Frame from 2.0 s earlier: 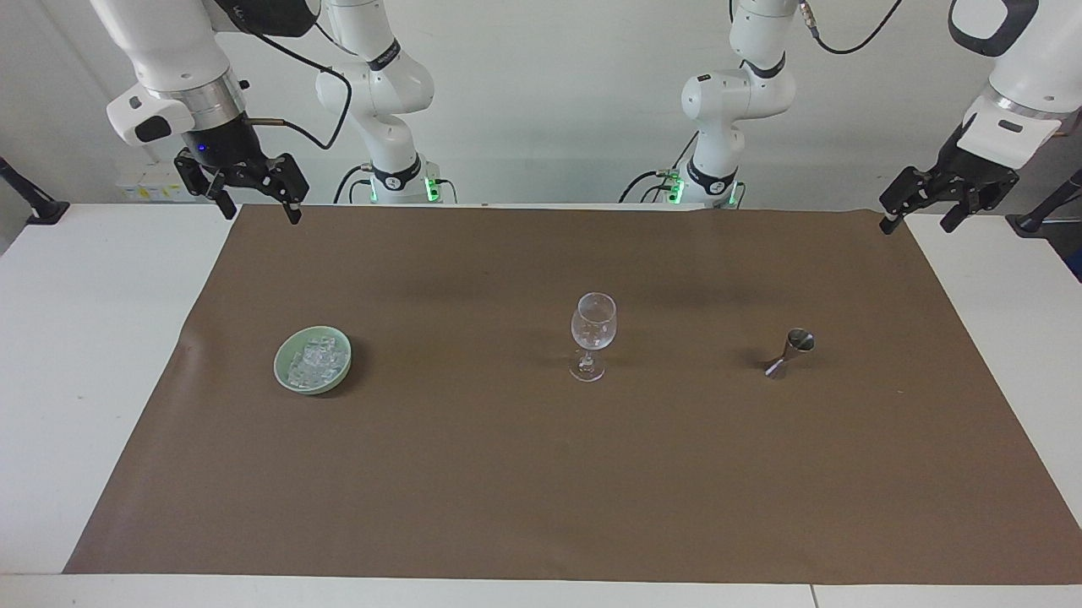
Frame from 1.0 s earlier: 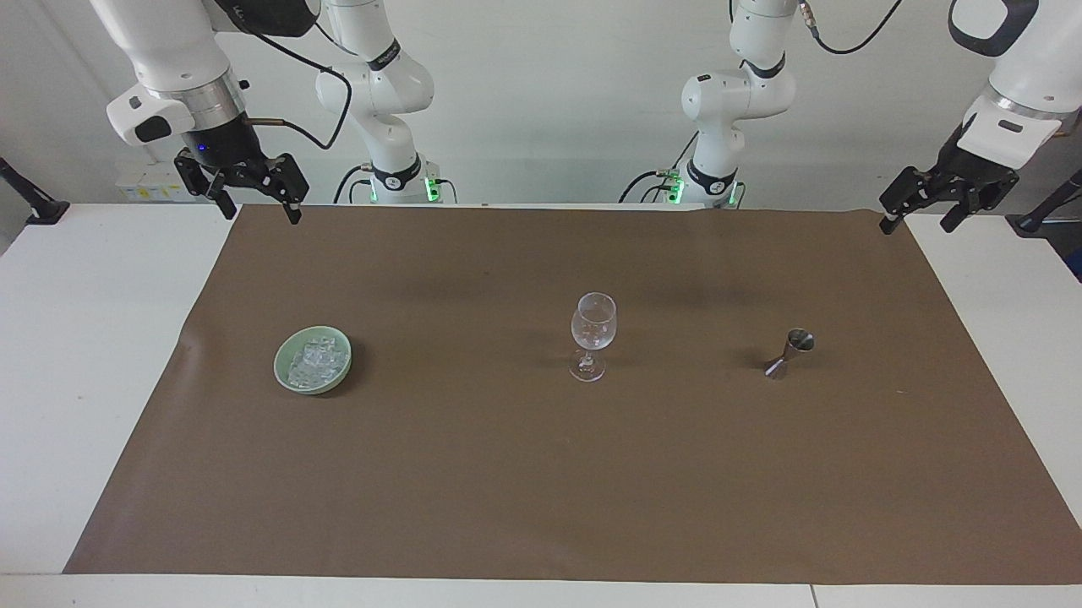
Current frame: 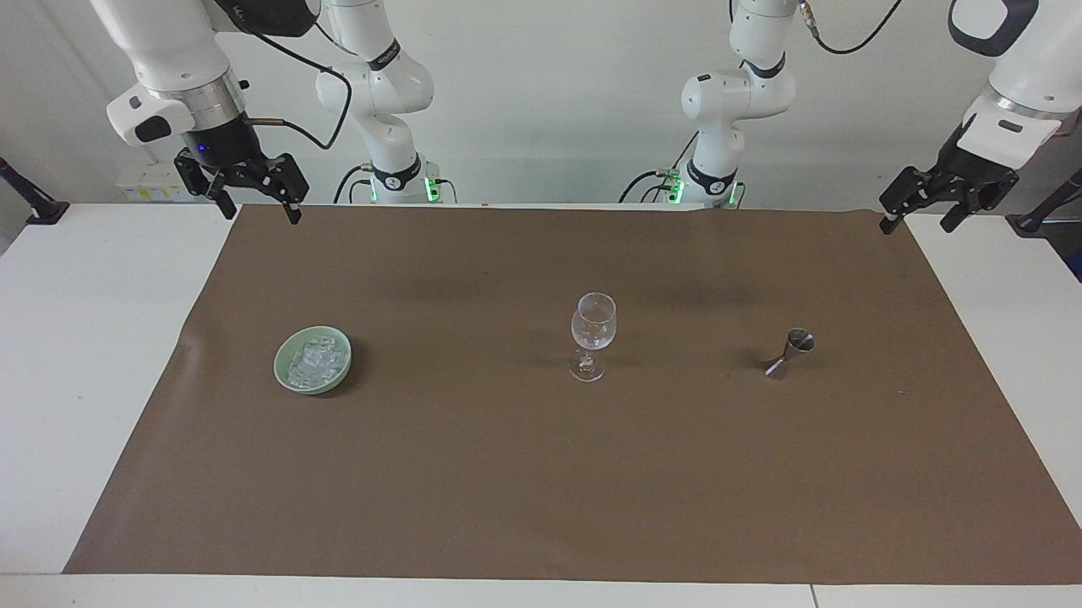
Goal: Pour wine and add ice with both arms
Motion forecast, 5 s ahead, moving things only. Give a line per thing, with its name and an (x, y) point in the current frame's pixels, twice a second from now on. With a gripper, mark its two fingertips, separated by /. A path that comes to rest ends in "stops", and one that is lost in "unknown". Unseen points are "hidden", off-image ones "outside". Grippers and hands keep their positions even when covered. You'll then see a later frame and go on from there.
robot's left gripper: (888, 230)/(945, 227) (888, 230)/(945, 227) (888, 230)/(945, 227) (888, 230)/(945, 227) (888, 230)/(945, 227) (888, 230)/(945, 227) (875, 238)/(930, 236) (858, 278)/(884, 266) (871, 337)/(852, 302) (882, 358)/(851, 318) (857, 350)/(820, 316)

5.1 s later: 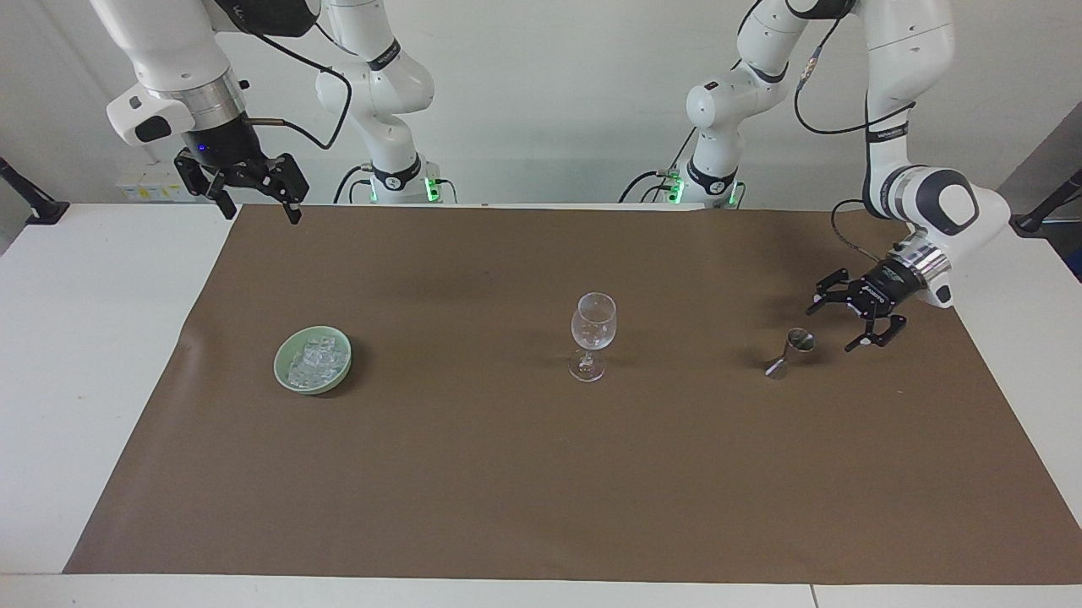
metal jigger: (788, 353) (788, 353) (788, 353) (788, 353) (788, 353) (788, 353) (790, 353) (795, 353) (812, 349) (809, 329) (767, 303)
robot's left gripper: (848, 349)/(811, 316) (822, 352)/(783, 322) (810, 364)/(767, 337) (816, 366)/(771, 341) (810, 369)/(765, 346) (810, 369)/(768, 348) (805, 370)/(774, 354) (798, 368)/(782, 360) (817, 366)/(805, 361) (814, 347)/(801, 342) (766, 320)/(754, 313)

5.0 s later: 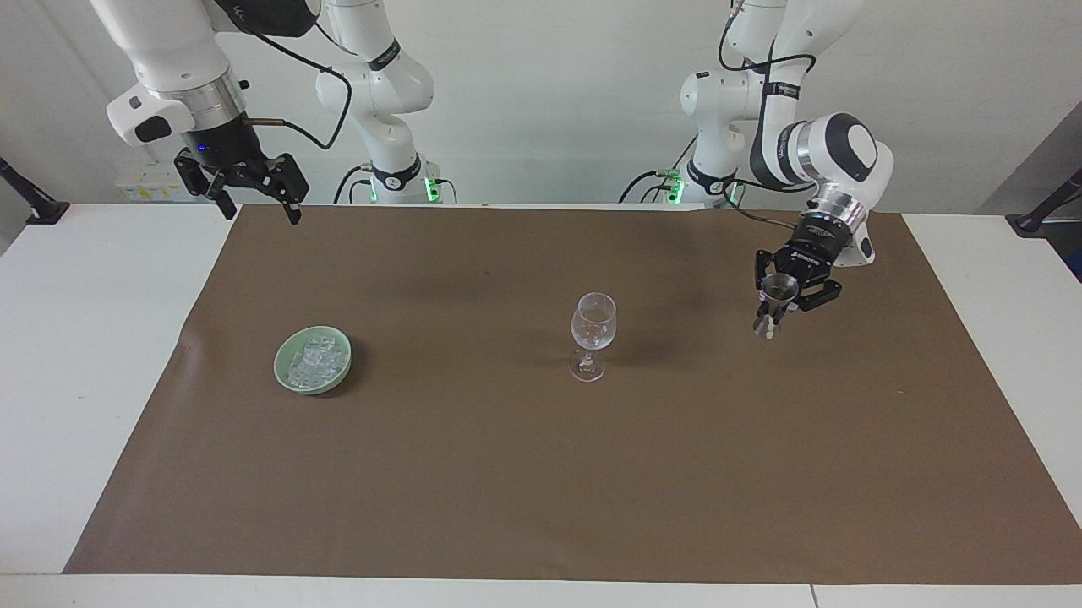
metal jigger: (773, 304) (713, 292) (662, 290) (642, 293) (636, 296) stops
robot's left gripper: (774, 321)/(762, 315) (716, 311)/(704, 305) (659, 306)/(649, 301) (646, 310)/(637, 306) (640, 311)/(633, 309) (644, 313)/(639, 312) (646, 312)/(642, 311) (644, 312)/(643, 311) (636, 307)/(636, 308) stops

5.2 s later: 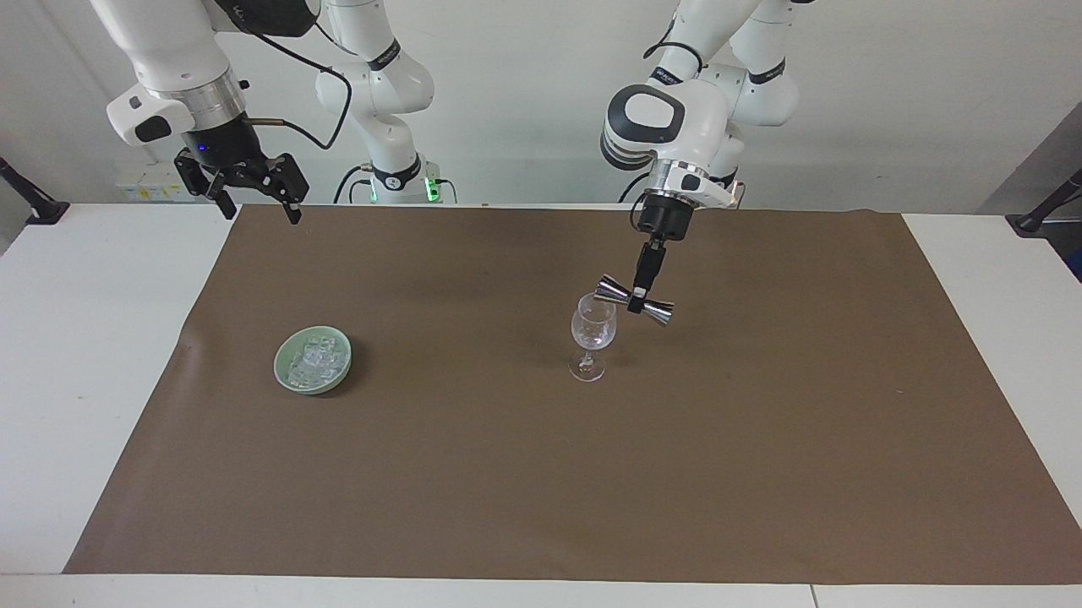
metal jigger: (634, 301) (657, 315) (706, 334) (766, 344) (814, 368) (839, 384) (839, 399) (837, 406) (833, 406) (834, 402) (836, 397)
robot's left gripper: (635, 313)/(635, 313) (660, 329)/(654, 328) (714, 351)/(704, 347) (771, 362)/(758, 358) (823, 385)/(811, 381) (846, 399)/(835, 395) (837, 414)/(825, 409) (834, 421)/(823, 417) (832, 420)/(821, 415) (836, 416)/(825, 412) (838, 410)/(815, 402)
robot's right gripper: (233, 215)/(294, 219) (233, 215)/(294, 219) (233, 215)/(294, 219) (234, 226)/(295, 228) (249, 260)/(308, 260) (249, 303)/(308, 298) (261, 337)/(316, 329) (279, 357)/(330, 349) (293, 360)/(331, 354) (295, 359)/(323, 355) (302, 358)/(315, 356)

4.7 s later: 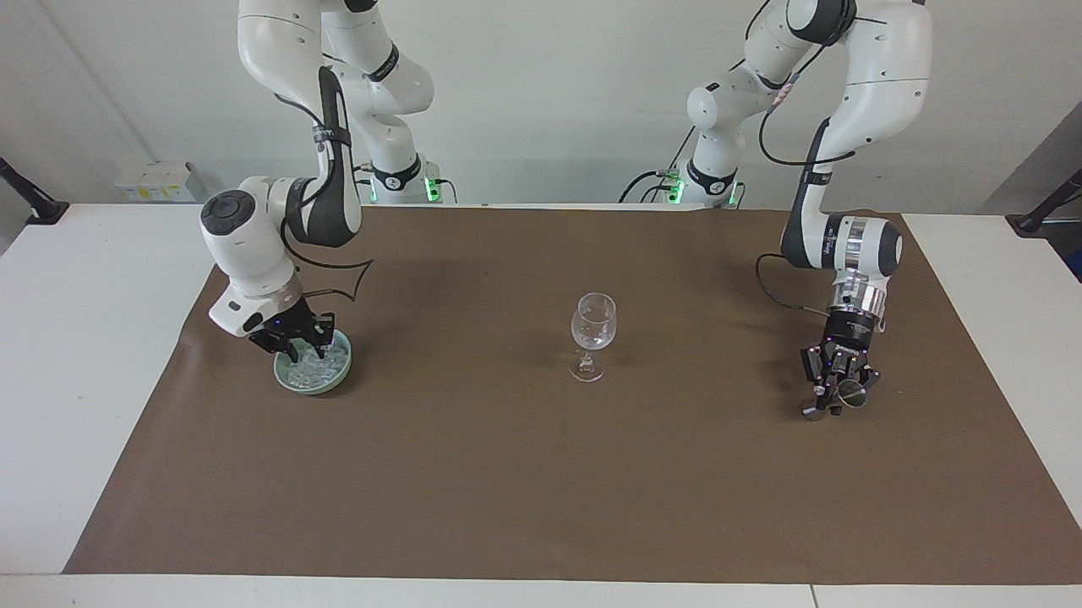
clear ice cube: (309, 358) (304, 352) (299, 342) (332, 311) (415, 288) (495, 270) (545, 261) (575, 267) (587, 284) (595, 297) (597, 302)
robot's left gripper: (836, 414)/(823, 409) (846, 409)/(811, 397) (863, 395)/(813, 383) (882, 367)/(825, 360) (923, 350)/(863, 347) (970, 345)/(906, 346) (973, 345)/(918, 345) (998, 343)/(957, 343) (1024, 344)/(1006, 342) (1011, 353)/(1015, 351) (941, 349)/(962, 346)
robot's right gripper: (296, 359)/(320, 355) (302, 358)/(314, 357) (294, 343)/(306, 341) (328, 310)/(341, 309) (411, 285)/(424, 286) (501, 267)/(513, 268) (543, 261)/(555, 261) (574, 268)/(587, 268) (584, 286)/(596, 286) (594, 300)/(606, 300) (593, 305)/(605, 304)

